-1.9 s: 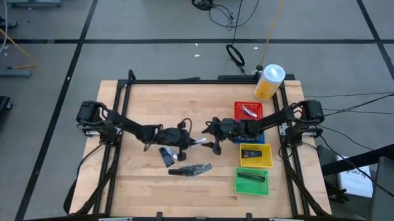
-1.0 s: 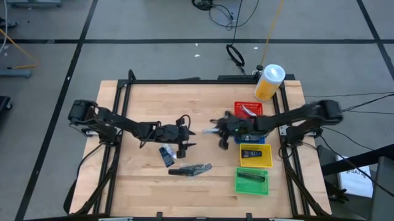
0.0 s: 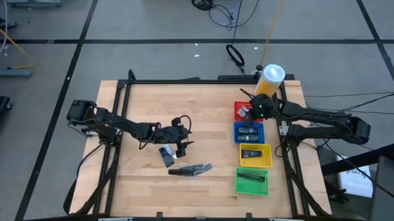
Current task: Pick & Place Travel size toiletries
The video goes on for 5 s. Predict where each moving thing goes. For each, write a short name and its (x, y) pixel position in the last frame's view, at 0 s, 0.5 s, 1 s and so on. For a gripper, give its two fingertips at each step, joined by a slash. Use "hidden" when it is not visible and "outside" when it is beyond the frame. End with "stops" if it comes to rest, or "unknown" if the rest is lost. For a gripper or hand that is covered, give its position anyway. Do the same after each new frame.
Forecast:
dark gray toiletry tube: (166, 157) (166, 157) (166, 157) (165, 155) (166, 155) (169, 154) (177, 148) (230, 152) (251, 154) (252, 155) (253, 159)
small white toothpaste tube: (171, 152) (171, 152) (171, 152) (174, 151) (174, 150) (179, 149) stops
robot's left gripper: (193, 133)/(194, 141) (191, 138)/(192, 147) (163, 148)/(164, 157) (162, 149)/(161, 160) (165, 151)/(167, 162) (169, 148)/(176, 154) (178, 147)/(179, 149) (233, 145)/(232, 148) (253, 148)/(253, 152) (255, 147)/(255, 152) (255, 146)/(253, 157)
robot's right gripper: (245, 112)/(248, 109) (228, 122)/(231, 115) (214, 149)/(215, 142) (214, 150)/(215, 144) (215, 150)/(215, 144) (216, 151)/(216, 144) (225, 152)/(225, 145) (244, 150)/(243, 142) (253, 161)/(252, 152) stops

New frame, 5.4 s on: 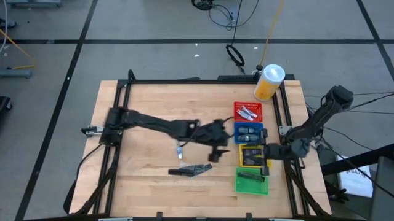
small white toothpaste tube: (179, 149) (179, 149) (179, 149) (182, 148) (184, 146) stops
black comb: (182, 173) (182, 173) (182, 173) (189, 169) (193, 168) hidden hidden (252, 182) hidden (250, 187) (250, 188)
comb in clear wrapper: (200, 171) (200, 171) (200, 171) (206, 170) (210, 169) stops
black comb: (191, 168) (191, 168) (191, 168) hidden hidden (184, 156) stops
robot's left gripper: (232, 138)/(230, 151) (192, 143)/(193, 151) (180, 179)/(180, 179) (189, 173)/(189, 173) (198, 165)/(198, 165) (199, 164)/(199, 165) (200, 169)/(200, 170) (201, 169)/(200, 171) (201, 170)/(201, 171) (199, 181)/(199, 182) (195, 185)/(195, 186)
robot's right gripper: (244, 155)/(244, 146) (214, 153)/(214, 146) (199, 167)/(200, 160) (199, 170)/(200, 165) (200, 170)/(201, 165) (201, 163)/(201, 163) (233, 165)/(233, 164) (267, 189)/(267, 188) (258, 185)/(260, 180) (226, 181)/(224, 175) (210, 174)/(210, 166)

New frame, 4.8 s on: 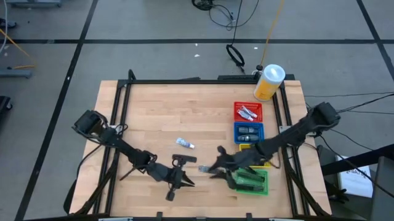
comb in clear wrapper: (211, 170) (211, 170) (215, 168) (215, 166) (215, 165) (215, 164) (215, 162) (217, 159) (232, 160) (247, 181) (249, 182)
robot's left gripper: (195, 186)/(195, 187) (205, 184)/(205, 185) (209, 170)/(209, 170) (209, 168)/(209, 168) (209, 169)/(209, 169) (209, 169)/(209, 169) (210, 164)/(210, 164) (210, 165)/(211, 166) (210, 168)/(210, 169) (204, 160)/(204, 161) (183, 155)/(183, 156)
robot's right gripper: (210, 177)/(209, 171) (215, 174)/(215, 165) (216, 175)/(217, 167) (215, 173)/(216, 166) (212, 171)/(213, 165) (215, 165)/(217, 158) (214, 170)/(215, 164) (217, 166)/(217, 165) (237, 165)/(237, 165) (252, 185)/(252, 185) (254, 185)/(255, 179)

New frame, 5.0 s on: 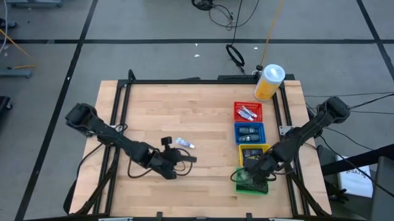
small white toothpaste tube: (185, 143) (185, 143) (187, 143) (193, 143) (202, 143) (220, 130) (244, 114) (247, 115) stops
robot's left gripper: (183, 155)/(183, 156) (185, 143)/(186, 149) (185, 139)/(184, 146) (193, 145)/(193, 146) (195, 147)/(195, 149) (196, 141)/(195, 150) (196, 146)/(194, 159) (189, 150)/(188, 162) (182, 162)/(180, 170) (181, 170)/(181, 170) (186, 160)/(186, 160)
robot's right gripper: (254, 185)/(255, 179) (226, 173)/(225, 166) (217, 172)/(216, 164) (205, 155)/(206, 145) (198, 150)/(198, 143) (217, 129)/(218, 126) (245, 114)/(246, 112) (245, 112)/(247, 109) (227, 122)/(228, 116) (203, 154)/(202, 148) (193, 158)/(195, 152)

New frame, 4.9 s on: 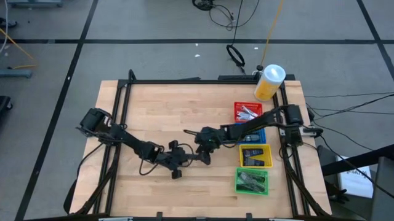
black comb: (188, 157) (191, 155) (194, 153) (210, 152) (241, 172) (250, 183) stops
robot's left gripper: (184, 161)/(184, 161) (189, 159)/(189, 159) (190, 157)/(190, 157) (190, 164)/(190, 165) (192, 160)/(192, 162) (195, 158)/(195, 159) (194, 142)/(194, 144) (194, 133)/(194, 134) (184, 124)/(185, 125) (171, 115)/(171, 116) (161, 123)/(162, 124)
robot's right gripper: (194, 159)/(195, 153) (193, 157)/(195, 152) (196, 156)/(197, 153) (213, 152)/(213, 151) (262, 182)/(262, 181) (252, 182)/(253, 177) (240, 149)/(239, 146) (247, 140)/(247, 140) (246, 135)/(246, 135) stops

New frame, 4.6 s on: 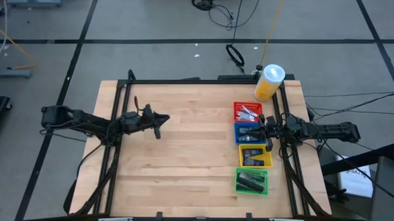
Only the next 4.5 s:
robot's left gripper: (171, 116)/(171, 116) (160, 125)/(160, 126) (154, 130)/(154, 131) stops

